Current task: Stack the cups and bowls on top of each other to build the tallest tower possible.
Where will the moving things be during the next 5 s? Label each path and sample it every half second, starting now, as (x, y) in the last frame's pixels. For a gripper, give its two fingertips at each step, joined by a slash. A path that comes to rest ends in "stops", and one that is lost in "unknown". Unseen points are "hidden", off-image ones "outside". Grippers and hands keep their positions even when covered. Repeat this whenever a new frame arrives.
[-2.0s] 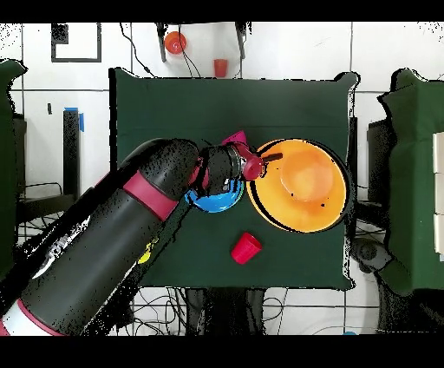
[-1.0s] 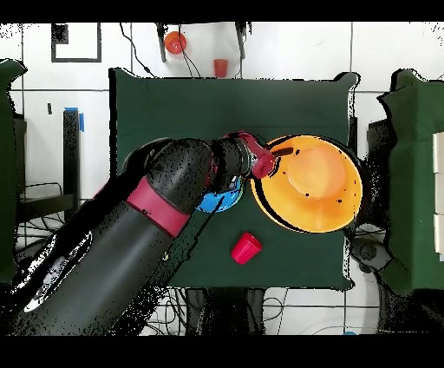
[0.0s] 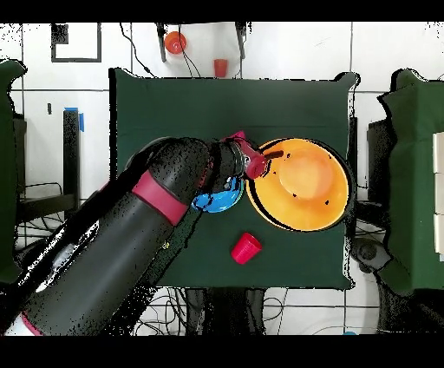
large orange bowl: (298, 183) (295, 187) (292, 190) (291, 191) (291, 191) (291, 191) (291, 192) (291, 193) stops
gripper: (280, 151)/(280, 151) (277, 155)/(277, 155) (275, 161)/(275, 161) (274, 162)/(274, 162) (274, 162)/(274, 162) (274, 162)/(274, 162) (274, 163)/(274, 163) (274, 166)/(274, 166) (275, 167)/(275, 167) stops

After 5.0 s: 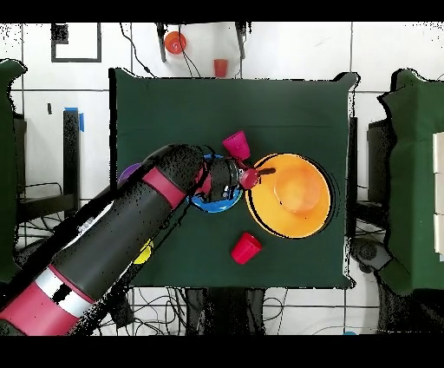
large orange bowl: (289, 195) (283, 197) (276, 200) (271, 204) (269, 202) (264, 198) (258, 197) (255, 197) (251, 200) (248, 201) (247, 201)
gripper: (273, 168)/(273, 168) (270, 169)/(270, 169) (264, 172)/(264, 172) (258, 177)/(258, 177) (256, 174)/(256, 174) (252, 170)/(252, 170) (246, 167)/(246, 167) (242, 167)/(242, 167) (239, 170)/(239, 170) (235, 171)/(235, 171) (234, 172)/(234, 172)

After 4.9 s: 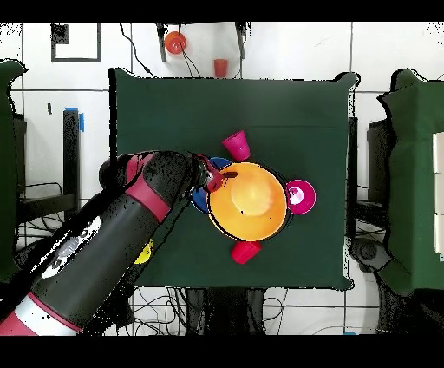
large orange bowl: (247, 201) (246, 201) (243, 201) (239, 203) (231, 200) (228, 197) (229, 196) (229, 194) (228, 194) stops
gripper: (234, 171)/(234, 171) (233, 171)/(233, 171) (232, 171)/(232, 171) (228, 173)/(228, 173) (220, 170)/(220, 170) (217, 166)/(217, 166) (217, 165)/(217, 165) (217, 164)/(217, 164) (215, 165)/(215, 165) (213, 165)/(213, 165) (211, 165)/(211, 165)

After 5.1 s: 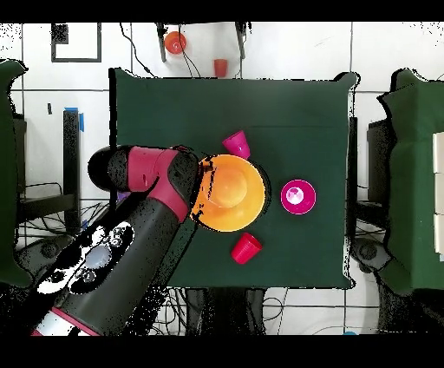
large orange bowl: (225, 192) (222, 190) (226, 186) (228, 184) (237, 183) (234, 153) (234, 153) (234, 153) (235, 152) (243, 147) (252, 178)
gripper: (210, 165)/(210, 165) (205, 164)/(205, 164) (206, 162)/(206, 162) (208, 161)/(208, 161) (203, 156)/(212, 166) (202, 156)/(212, 166) (202, 156)/(212, 167) (202, 156)/(212, 166) (203, 155)/(212, 166) (212, 147)/(222, 158) (228, 157)/(228, 157)

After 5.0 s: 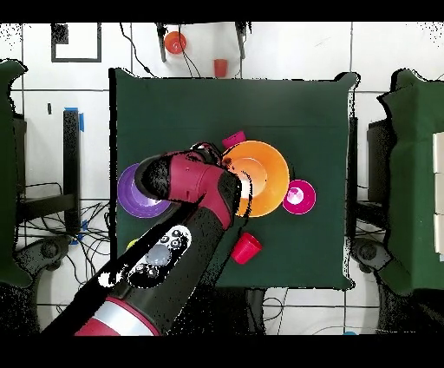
large orange bowl: (252, 178) (252, 179) (252, 179) (252, 179) (250, 186) (243, 201) (236, 201) stops
gripper: (228, 157)/(228, 157) (229, 158)/(229, 158) (229, 158)/(229, 158) (228, 158)/(228, 158) (232, 162)/(232, 162) (230, 172)/(230, 172) (223, 170)/(223, 170) stops

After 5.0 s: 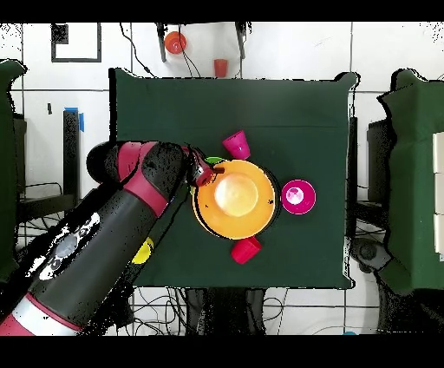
large orange bowl: (234, 199) (249, 194) (276, 173) (286, 166) (287, 165) (287, 165) (287, 165) (287, 165) (287, 165) (286, 166) (289, 176)
light blue bowl: hidden hidden (258, 203) (253, 217) (251, 221) stops
small pink bowl: (298, 197) (298, 197) (304, 197) (303, 213) (307, 209) (308, 208) (308, 208) (308, 208) (308, 208) (308, 208) (311, 215)
red cup: (246, 249) (246, 249) (246, 249) (242, 256) (240, 258) (240, 258) (240, 258) (240, 258) hidden hidden (240, 258)
gripper: (222, 167)/(222, 167) (220, 160)/(227, 168) (219, 159)/(228, 168) (219, 159)/(228, 168) (221, 157)/(229, 167) (261, 119)/(271, 127) (286, 115)/(295, 125) (271, 108)/(280, 117) (259, 97)/(269, 107) (263, 112)/(271, 122) (264, 131)/(273, 140)

